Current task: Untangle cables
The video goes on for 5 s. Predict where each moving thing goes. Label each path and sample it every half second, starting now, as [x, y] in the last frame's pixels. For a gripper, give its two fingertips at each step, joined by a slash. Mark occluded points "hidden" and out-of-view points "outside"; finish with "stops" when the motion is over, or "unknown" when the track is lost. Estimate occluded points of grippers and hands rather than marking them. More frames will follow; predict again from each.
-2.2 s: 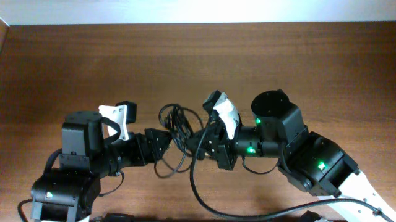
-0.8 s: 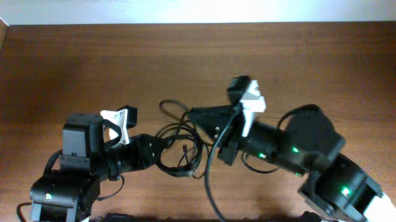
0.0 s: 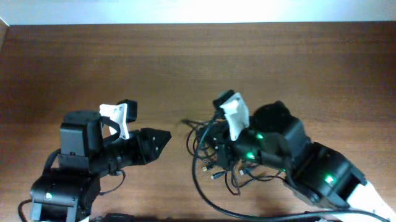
thick black cable: [213, 145] [201, 157] [199, 156] [197, 153] [191, 151] [190, 150] [189, 148] [197, 148] [199, 147] [202, 143] [202, 132]
black cable with gold plugs: [223, 157] [217, 165] [217, 165] [217, 164] [213, 163] [213, 162] [213, 160] [215, 158] [218, 157] stops
thin black cable with silver plugs: [230, 165] [230, 178] [229, 177] [227, 176] [220, 174] [216, 170] [212, 165] [209, 163] stops
robot's left gripper: [158, 137]/[169, 135] [166, 134]/[178, 135] [165, 143]/[173, 138] [155, 144]/[159, 128] [156, 140]/[158, 131] [139, 137]/[139, 136] [162, 92]/[163, 93] [181, 121]/[184, 133] [184, 129]/[186, 141] [185, 134]/[187, 145] [183, 133]/[188, 146]
robot's right gripper: [200, 132]/[200, 132] [183, 153]/[183, 152] [193, 142]/[193, 142] [188, 147]/[188, 147] [164, 156]/[164, 156] [186, 159]/[186, 159] [194, 161]/[207, 148] [207, 165]/[224, 151] [191, 193]/[212, 184] [205, 192]/[205, 192] [202, 115]/[202, 115]

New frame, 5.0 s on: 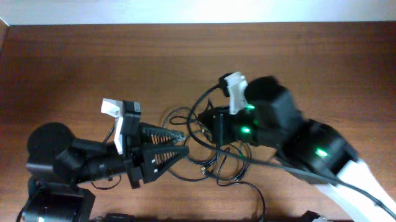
thick black cable: [202, 134] [205, 112] [213, 107] [204, 109] [146, 145] [152, 174] [153, 174] [154, 173] [158, 172] [184, 158] [237, 82]
robot's left gripper: [184, 135]/[188, 148] [201, 128]/[207, 136] [209, 130]/[209, 130] [205, 121]/[205, 121] [154, 142]/[154, 142] [179, 157]/[183, 159] [186, 126]/[193, 131] [192, 135]/[197, 142] [198, 143]/[199, 144] [215, 103]/[215, 103] [223, 58]/[223, 58]
robot's right gripper: [200, 117]/[200, 117] [199, 116]/[199, 116] [230, 126]/[230, 126] [252, 132]/[290, 126] [239, 129]/[275, 121] [217, 136]/[236, 105] [215, 123]/[245, 107] [243, 145]/[273, 120] [245, 151]/[276, 126] [252, 156]/[285, 134] [224, 137]/[244, 109]

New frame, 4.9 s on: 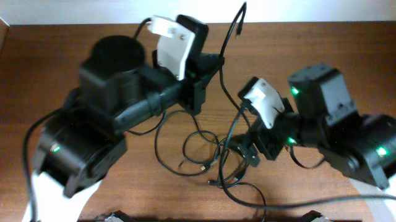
thick black cable: [232, 83] [267, 75] hidden hidden hidden hidden hidden hidden hidden hidden hidden
black cable with gold plugs: [218, 157] [218, 157] [218, 157] [218, 157] [218, 157] [218, 157] [225, 146] [240, 120] [244, 93] [255, 89] [259, 106]
thin black cable with silver plugs: [206, 162] [206, 162] [206, 162] [206, 162] [206, 162] [206, 162] [208, 157] [213, 144] [210, 136] [214, 135] [234, 131]
robot's left gripper: [223, 60]/[223, 60] [214, 65]/[234, 82] [188, 93]/[211, 116] [182, 96]/[207, 119] [165, 112]/[190, 136] [163, 119]/[187, 142] [163, 117]/[188, 140] [163, 117]/[188, 140] [158, 113]/[185, 136] [158, 117]/[188, 141] [168, 108]/[198, 130]
robot's right gripper: [227, 144]/[250, 113] [257, 90]/[257, 90] outside [363, 92]/[381, 117] [240, 105]/[271, 109] [219, 153]/[247, 156] [212, 155]/[212, 155] [221, 81]/[221, 81] [236, 51]/[236, 51] [288, 35]/[288, 35] [197, 68]/[197, 68]

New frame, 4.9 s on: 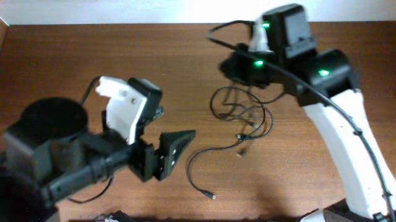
black cable with gold plugs: [247, 111] [307, 85] [385, 83] [390, 148] [390, 148] [390, 148] [390, 148] [390, 148] [390, 148] hidden hidden
thin black cable with silver plugs: [234, 131] [234, 131] [234, 131] [234, 131] [234, 131] [234, 131] [234, 131] [228, 133] [230, 77] [337, 59] [368, 63]
robot's left gripper: [165, 111]/[195, 133] [167, 113]/[197, 134] [168, 112]/[198, 133] [171, 110]/[202, 130] [171, 110]/[202, 130] [167, 118]/[198, 138] [169, 111]/[201, 133] [169, 110]/[202, 132] [168, 109]/[202, 132] [167, 111]/[200, 134] [172, 107]/[205, 128]
robot's right gripper: [215, 68]/[215, 68] [246, 23]/[246, 23] outside outside [320, 68]/[341, 90] [255, 107]/[286, 107] [255, 112]/[272, 107] [257, 119]/[257, 119] [247, 50]/[247, 50] outside outside

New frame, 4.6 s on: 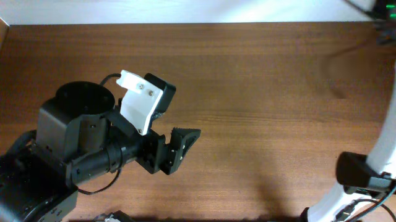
thin black cable with silver plugs: [359, 55] [371, 64] [383, 73] hidden hidden hidden hidden hidden hidden hidden hidden
robot's left gripper: [167, 111]/[200, 134] [173, 106]/[206, 126] [174, 104]/[207, 125] [137, 112]/[171, 134] [78, 134]/[119, 140] [102, 135]/[142, 134] [110, 103]/[153, 101] [159, 109]/[194, 127] [117, 103]/[162, 111] [73, 130]/[112, 122] [78, 128]/[116, 125]
robot's right gripper: outside outside outside [340, 46]/[383, 57] [328, 117]/[378, 123] [307, 149]/[348, 155] [310, 100]/[351, 106] [307, 111]/[348, 117] stops

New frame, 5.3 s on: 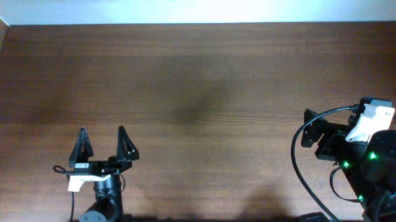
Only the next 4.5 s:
robot's left gripper: [84, 128]/[121, 126] [94, 139]/[126, 131] [101, 136]/[135, 134] stops
robot's right gripper: [307, 112]/[348, 117] [307, 112]/[348, 117] [307, 112]/[348, 117] [307, 112]/[348, 117] [331, 123]/[375, 136] [340, 131]/[374, 150] [321, 124]/[351, 137] [297, 132]/[332, 136] [293, 133]/[327, 135] [292, 133]/[326, 135]

